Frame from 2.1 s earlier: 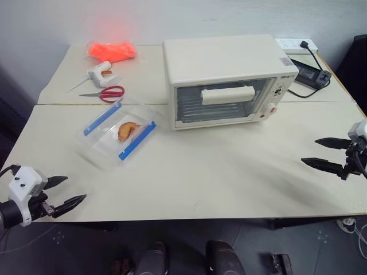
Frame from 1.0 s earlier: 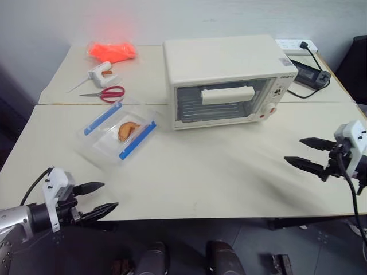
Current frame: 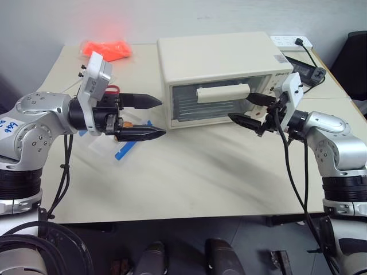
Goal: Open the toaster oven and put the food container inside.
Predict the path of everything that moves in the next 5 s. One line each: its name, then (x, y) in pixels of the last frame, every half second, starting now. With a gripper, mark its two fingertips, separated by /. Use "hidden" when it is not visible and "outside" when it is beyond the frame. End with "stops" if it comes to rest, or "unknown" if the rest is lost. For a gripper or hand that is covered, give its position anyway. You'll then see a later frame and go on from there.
glass oven door with white handle: (217, 101) (220, 113) (222, 119) (231, 124) (226, 135) (223, 143) (225, 144) (226, 144) (226, 144) (223, 144) (227, 144)
clear food container with blue clips and chicken wing: (115, 132) (115, 132) (115, 132) (124, 129) (123, 129) (123, 128) (125, 128) (126, 127) (125, 128) (125, 136) (160, 152)
left gripper: (162, 103)/(167, 132) (171, 87)/(178, 111) (192, 101)/(192, 105) (198, 120)/(198, 123) (194, 135)/(194, 138) (169, 136)/(174, 147) (131, 126)/(141, 141) (118, 129)/(125, 138) (107, 135)/(110, 138) (105, 144)/(107, 146) (131, 144)/(131, 146)
right gripper: (245, 96)/(228, 115) (244, 114)/(226, 133) (244, 124)/(225, 140) (268, 135)/(251, 152) (281, 131)/(265, 154) (280, 120)/(266, 148) (272, 117)/(261, 146) (269, 116)/(258, 146) (267, 115)/(255, 145) (269, 115)/(256, 144) (271, 125)/(259, 152)

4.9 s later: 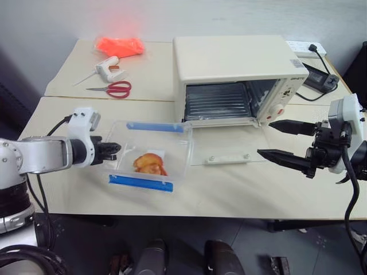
clear food container with blue clips and chicken wing: (149, 154) (200, 146) (222, 139) (229, 149) (227, 149) (225, 148) (225, 147) (226, 140) (227, 129) (229, 120) (229, 107)
left gripper: (120, 146)/(120, 148) (168, 134)/(168, 137) (190, 128)/(189, 131) (204, 127)/(203, 130) (208, 112)/(207, 115) (188, 109)/(188, 111) (174, 155)/(174, 158) (185, 163)/(184, 165) (195, 154)/(194, 157) (204, 146)/(203, 148) (209, 132)/(209, 135)
right gripper: (268, 124)/(257, 151) (283, 130)/(268, 156) (305, 137)/(285, 161) (302, 135)/(282, 158) (302, 132)/(282, 156) (274, 160)/(271, 166) (247, 191)/(246, 193) (240, 177)/(240, 179) (242, 156)/(241, 158) (243, 143)/(242, 145) (244, 126)/(244, 128)

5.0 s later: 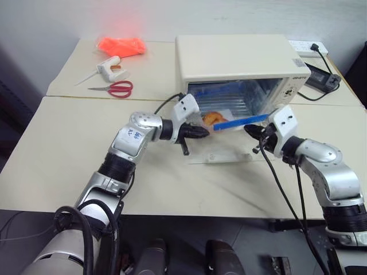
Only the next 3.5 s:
glass oven door with white handle: (228, 144) (227, 143) (225, 143) (225, 143) (225, 143) (227, 128) (230, 112) (231, 101)
clear food container with blue clips and chicken wing: (229, 107) (224, 100) (220, 95) (221, 97) stops
left gripper: (209, 132)/(209, 135) (205, 113)/(205, 115) (204, 102)/(203, 104) (163, 103)/(171, 129) (151, 100)/(160, 127) (152, 100)/(161, 127) (153, 100)/(161, 128) (150, 101)/(158, 128)
right gripper: (244, 126)/(244, 128) (242, 116)/(240, 118) (238, 105)/(236, 107) (284, 133)/(271, 143) (287, 166)/(268, 176) (281, 151)/(268, 158) (276, 136)/(269, 141) (288, 127)/(283, 133)

